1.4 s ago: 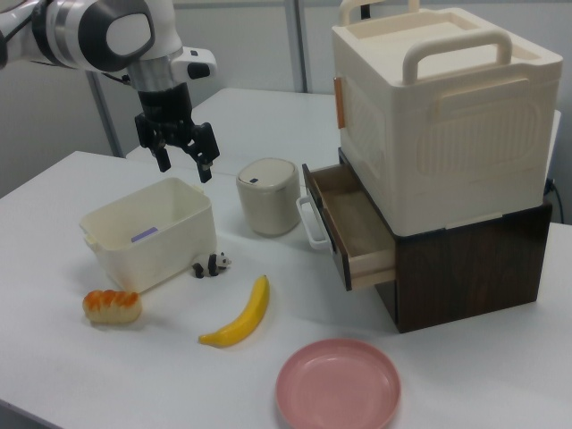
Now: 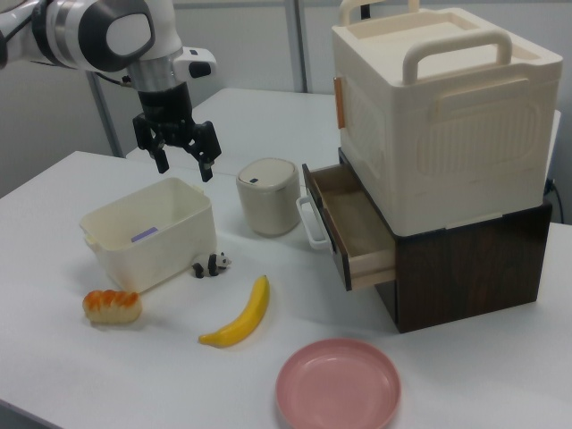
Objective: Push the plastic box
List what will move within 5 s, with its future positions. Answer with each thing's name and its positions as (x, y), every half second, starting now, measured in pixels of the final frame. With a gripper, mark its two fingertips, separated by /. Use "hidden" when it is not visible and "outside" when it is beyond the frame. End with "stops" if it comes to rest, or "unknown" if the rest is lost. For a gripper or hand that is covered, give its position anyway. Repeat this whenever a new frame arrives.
cream open plastic box: (149, 234) (149, 234) (149, 234) (149, 234) (149, 234) (148, 233) (145, 228) (142, 224) (139, 219) (135, 213) (132, 208)
gripper: (208, 179)/(168, 172) (215, 184)/(165, 189) (219, 205)/(171, 218) (220, 219)/(179, 239) (206, 228)/(168, 248) (196, 229)/(159, 248) (182, 218)/(144, 237) (182, 220)/(145, 238) (178, 216)/(142, 235) (171, 207)/(136, 224) (169, 197)/(134, 214)

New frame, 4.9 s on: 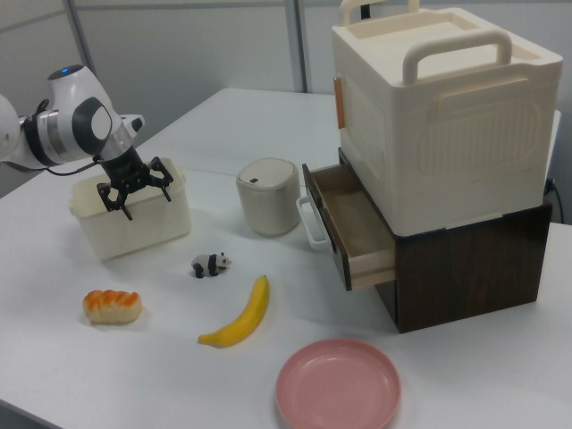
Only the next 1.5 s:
gripper: (168, 200)/(133, 217) (176, 171)/(138, 185) (200, 172)/(163, 173) (215, 173)/(179, 165)

